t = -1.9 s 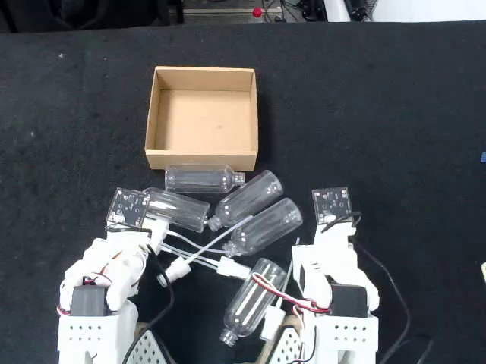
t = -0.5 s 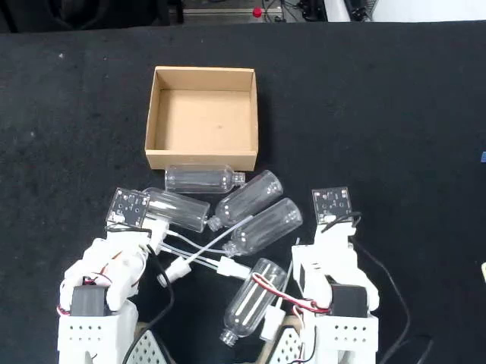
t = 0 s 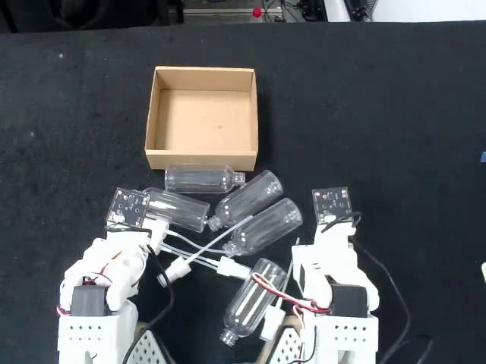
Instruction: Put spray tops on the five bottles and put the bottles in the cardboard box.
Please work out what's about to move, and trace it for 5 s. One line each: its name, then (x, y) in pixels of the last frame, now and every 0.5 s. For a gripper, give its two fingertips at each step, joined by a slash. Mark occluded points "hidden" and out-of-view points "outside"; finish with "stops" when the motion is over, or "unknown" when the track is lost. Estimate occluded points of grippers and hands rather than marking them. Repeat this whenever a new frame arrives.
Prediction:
clear plastic bottle: (172, 209) (172, 209) (172, 209) (171, 210) (170, 213) (169, 217) (169, 218) (169, 218) (166, 219) (152, 215) (135, 210)
white spray top: (153, 246) (153, 246) (153, 246) (153, 247) (152, 251) stops
white spray top: (160, 230) (160, 230) (160, 230) (160, 231) (158, 235) stops
left gripper: (131, 252)/(140, 254) (85, 247)/(96, 247) (84, 220)/(118, 209) (91, 206)/(136, 188) (109, 213)/(146, 191) (127, 220)/(157, 194) (111, 203)/(142, 177) (148, 213)/(193, 204) (170, 217)/(213, 222) (157, 216)/(198, 218) (137, 215)/(178, 211)

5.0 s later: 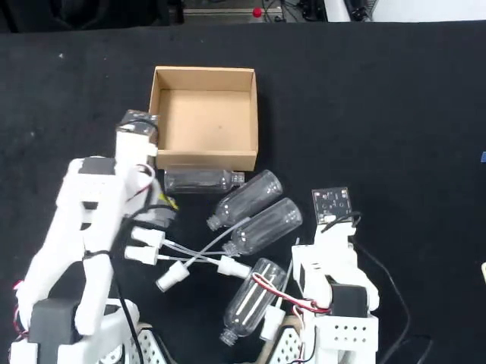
clear plastic bottle: (135, 210) (132, 210) (129, 210) (129, 207) (129, 208) (128, 210) (128, 210) (128, 210) (126, 212) (102, 214) (75, 213)
left gripper: (137, 215)/(178, 211) (120, 220)/(155, 202) (104, 226)/(132, 193) (98, 219)/(127, 184) (89, 208)/(125, 177) (111, 206)/(151, 200) (132, 206)/(179, 218) (134, 204)/(176, 218) (133, 203)/(172, 218) (108, 206)/(147, 216) (70, 196)/(109, 200)

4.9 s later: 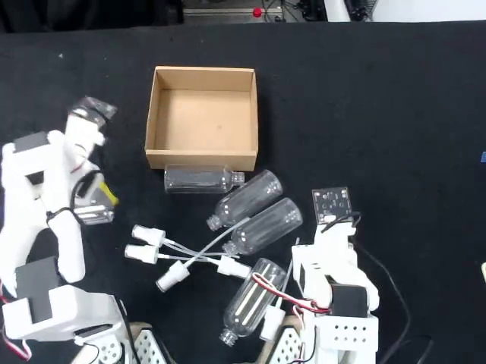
clear plastic bottle: (76, 214) (74, 212) (76, 223) (78, 234) (79, 235) (80, 236) (80, 241) (80, 244) (80, 245) (52, 244) (30, 243)
left gripper: (79, 199)/(117, 204) (33, 187)/(77, 182) (39, 215)/(73, 200) (44, 243)/(69, 218) (42, 241)/(61, 210) (32, 232)/(53, 197) (29, 234)/(56, 200) (39, 244)/(67, 212) (55, 256)/(79, 223) (32, 251)/(55, 220) (12, 246)/(38, 221)

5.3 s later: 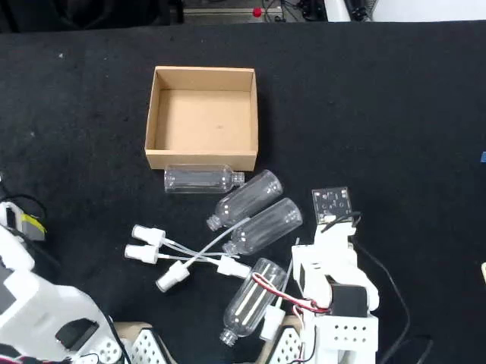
clear plastic bottle: hidden (35, 246) (33, 246) (28, 245) (22, 245) (19, 250) (15, 255) (14, 256) hidden hidden hidden
left gripper: (8, 244)/(46, 232) (11, 247)/(53, 234) (11, 244)/(57, 232) (10, 240)/(60, 237) (8, 240)/(47, 243) (6, 239)/(45, 248) (4, 239)/(45, 248) (2, 241)/(44, 250) outside outside outside
right gripper: (319, 252)/(328, 251) (319, 252)/(328, 251) (319, 252)/(328, 251) (319, 252)/(328, 251) (319, 252)/(328, 251) (317, 250)/(326, 247) (310, 239)/(322, 221) (275, 233)/(286, 197) (194, 248)/(203, 215) (145, 259)/(152, 229) (142, 265)/(150, 237)

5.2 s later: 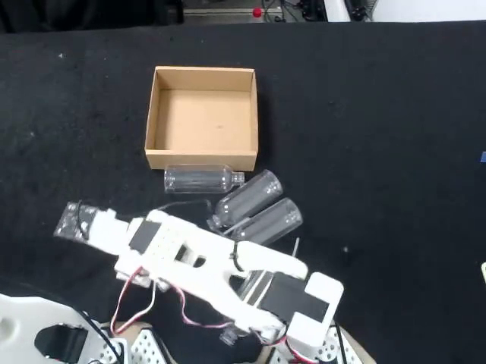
clear plastic bottle: hidden hidden hidden hidden hidden hidden hidden (140, 167) (150, 163) (156, 161) (173, 165)
white spray top: hidden hidden hidden hidden hidden (187, 119) (215, 93) (242, 68) (233, 57) (206, 63) (204, 62)
white spray top: (181, 270) (181, 270) (181, 270) (183, 278) (187, 289) (188, 294) stops
left gripper: outside outside outside outside outside outside outside (124, 155)/(164, 154) (133, 149)/(174, 150) (139, 146)/(180, 147) (155, 149)/(198, 153)
right gripper: (141, 267)/(149, 240) (141, 264)/(148, 240) (143, 262)/(147, 243) (139, 246)/(144, 229) (145, 192)/(157, 170) (172, 124)/(195, 99) (197, 94)/(226, 76) (222, 64)/(256, 53) (213, 49)/(249, 43) (187, 55)/(224, 48) (183, 54)/(223, 48)

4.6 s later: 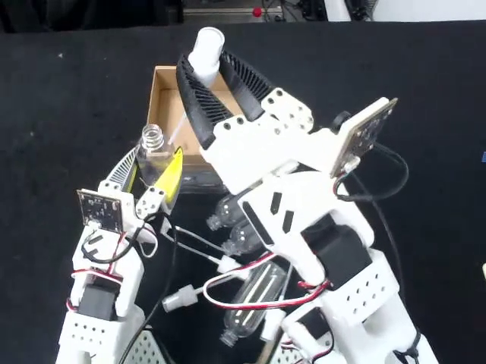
clear plastic bottle: (156, 161) (178, 166) stops
white spray top: (202, 65) (204, 61) (193, 59) (175, 81) (165, 121) (171, 132) stops
left gripper: (139, 146)/(180, 147) (159, 149)/(202, 154) stops
right gripper: (182, 58)/(220, 50) (183, 53)/(223, 48) (174, 51)/(209, 43) (155, 78)/(187, 67) (141, 118)/(170, 96) (184, 105)/(221, 80) (263, 105)/(300, 99) (267, 115)/(303, 115) (252, 120)/(286, 123) (245, 126)/(278, 130) (249, 133)/(277, 135)

